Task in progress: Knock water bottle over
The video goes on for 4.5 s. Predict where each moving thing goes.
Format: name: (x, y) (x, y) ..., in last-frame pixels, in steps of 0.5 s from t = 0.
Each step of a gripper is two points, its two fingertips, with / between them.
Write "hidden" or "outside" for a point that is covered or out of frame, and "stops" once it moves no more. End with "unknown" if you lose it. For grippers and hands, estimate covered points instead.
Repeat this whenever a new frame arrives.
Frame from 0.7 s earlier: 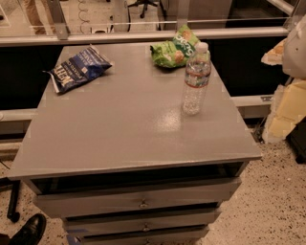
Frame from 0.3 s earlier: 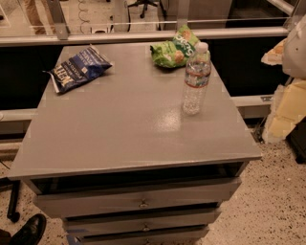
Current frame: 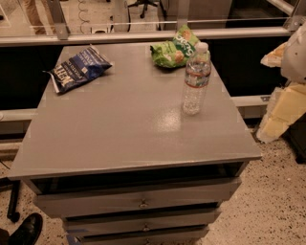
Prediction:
clear plastic water bottle: (196, 80) (196, 80) (196, 80) (196, 80) (195, 80) (184, 85) (167, 102) (154, 114) (153, 107) (148, 101)
robot gripper: (261, 138)/(262, 62) (242, 136)/(254, 70) (221, 129)/(241, 74) (201, 123)/(224, 75) (183, 121)/(206, 77) (172, 114)/(191, 68) (168, 111)/(186, 66) (169, 113)/(186, 67) (175, 119)/(192, 72) (193, 119)/(207, 68)

